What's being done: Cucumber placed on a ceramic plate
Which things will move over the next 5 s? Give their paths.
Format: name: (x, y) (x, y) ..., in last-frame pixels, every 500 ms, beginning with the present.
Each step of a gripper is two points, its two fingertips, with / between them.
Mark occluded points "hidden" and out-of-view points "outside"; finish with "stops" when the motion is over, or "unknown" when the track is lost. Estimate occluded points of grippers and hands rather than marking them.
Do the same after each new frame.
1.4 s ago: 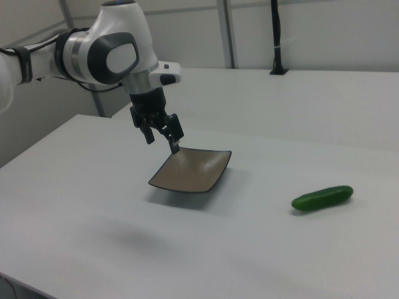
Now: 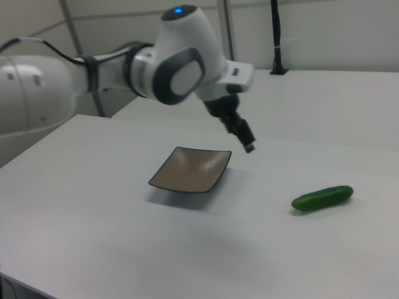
green cucumber: (322, 198) (322, 198) (322, 198) (322, 198) (322, 198) (321, 197) (270, 177) (219, 158) (190, 156) (186, 172) (185, 174)
gripper: (251, 150)/(234, 133) (296, 173)/(281, 152) (309, 191)/(295, 170) (317, 194)/(302, 173) (326, 216)/(310, 197) (324, 209)/(317, 199) (311, 176)/(304, 167) (225, 152)/(220, 145) (185, 165)/(177, 158) (187, 166)/(175, 155) (175, 149)/(157, 144)

